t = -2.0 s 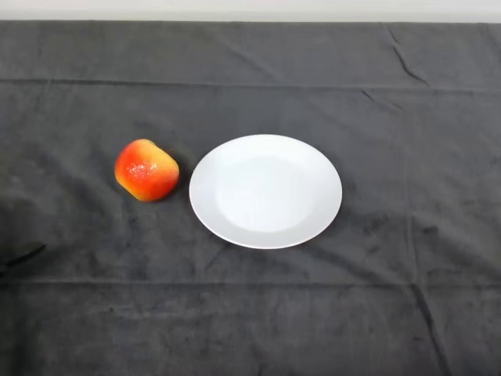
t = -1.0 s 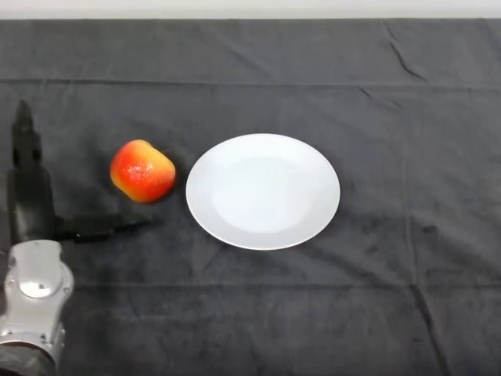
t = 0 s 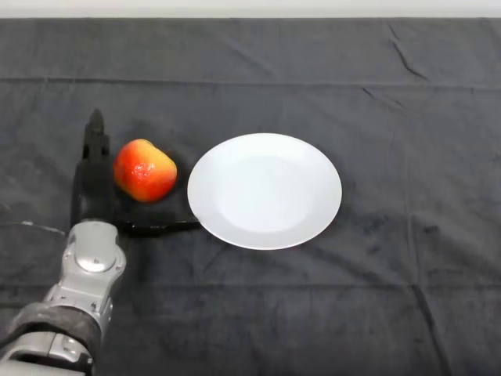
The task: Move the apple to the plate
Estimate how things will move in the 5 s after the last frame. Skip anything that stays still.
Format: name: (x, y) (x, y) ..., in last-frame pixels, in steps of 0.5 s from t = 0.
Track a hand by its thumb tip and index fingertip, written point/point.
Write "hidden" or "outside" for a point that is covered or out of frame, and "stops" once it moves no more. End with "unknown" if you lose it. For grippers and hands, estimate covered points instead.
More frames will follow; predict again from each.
red and yellow apple: (145, 170) (157, 172) (157, 178) (135, 135) (195, 60) (254, 112) (250, 165) (257, 175) (254, 180) stops
black robot hand: (200, 224)/(97, 110) (203, 193)/(168, 126) (198, 186)/(179, 139) (179, 153)/(160, 96) (242, 82)/(221, 9) (297, 138)/(290, 70) (291, 187)/(287, 130) (297, 196)/(294, 141) (302, 225)/(258, 87) (258, 168)/(190, 9) (186, 185)/(85, 14)

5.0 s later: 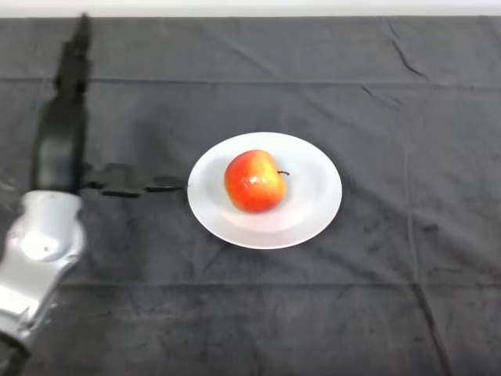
black robot hand: (186, 185)/(85, 14) (88, 215)/(0, 82) (14, 243)/(0, 133) outside outside outside outside outside outside outside outside

